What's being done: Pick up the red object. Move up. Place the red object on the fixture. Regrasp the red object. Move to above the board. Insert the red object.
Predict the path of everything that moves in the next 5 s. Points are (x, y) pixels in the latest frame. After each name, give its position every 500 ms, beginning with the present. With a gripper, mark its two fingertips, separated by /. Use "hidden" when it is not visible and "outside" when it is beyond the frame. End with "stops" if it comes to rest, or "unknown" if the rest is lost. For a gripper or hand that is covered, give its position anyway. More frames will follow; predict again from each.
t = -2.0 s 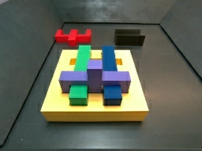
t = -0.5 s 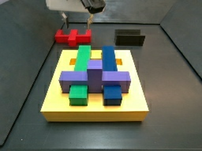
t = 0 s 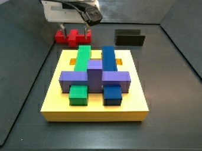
red three-pronged block: (73, 37) (73, 37) (73, 37) (74, 37) (75, 37) (75, 33) (74, 28) (80, 26) (91, 20) (100, 14) (110, 9)
robot gripper: (65, 38)/(86, 39) (64, 42)/(85, 43) (63, 43)/(84, 44) (67, 43)/(80, 44) (69, 43)/(78, 44) (69, 40)/(78, 40) (68, 34)/(77, 35) (73, 31)/(83, 32) (84, 25)/(94, 25) (94, 17)/(105, 17) (104, 9)/(116, 9)

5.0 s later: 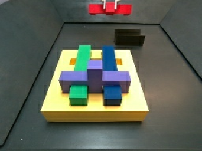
red three-pronged block: (110, 9) (116, 14) (122, 20) (127, 24) (128, 27) (129, 31) stops
robot gripper: (104, 9)/(116, 9) (111, 13)/(122, 14) (118, 18)/(128, 18) (122, 22)/(133, 22) (124, 26)/(134, 26) (126, 29)/(135, 30) (124, 27)/(140, 27) (122, 23)/(145, 24) (125, 19)/(148, 20) (129, 15)/(151, 16) (129, 15)/(151, 15)

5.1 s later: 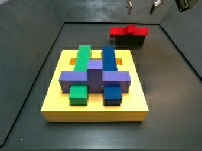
red three-pronged block: (129, 32) (129, 32) (129, 32) (129, 32) (129, 32) (129, 32) (129, 32) (129, 31) (128, 30) (128, 30) (130, 20)
robot gripper: (129, 15)/(151, 15) (127, 17)/(149, 18) (124, 19)/(146, 20) (122, 22)/(144, 23) (121, 27)/(142, 28) (119, 32)/(141, 33) (121, 31)/(140, 32) (125, 29)/(137, 30) (125, 28)/(135, 28) stops

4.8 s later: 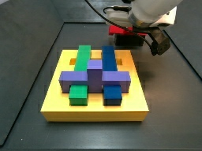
red three-pronged block: (128, 30) (133, 6) hidden hidden hidden hidden hidden (95, 26) (97, 34) (97, 41) (95, 46)
robot gripper: (125, 27)/(135, 28) outside outside outside outside outside outside (87, 16)/(104, 17) (89, 25)/(106, 26) (89, 33)/(105, 34) (88, 39)/(103, 39)

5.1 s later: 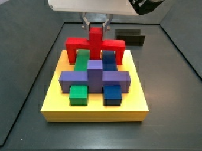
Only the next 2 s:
red three-pronged block: (95, 47) (95, 47) (95, 48) (95, 49) (97, 54)
robot gripper: (88, 40)/(103, 40) (88, 40)/(103, 41) (88, 40)/(103, 41) (88, 41)/(103, 42) (90, 47)/(104, 48)

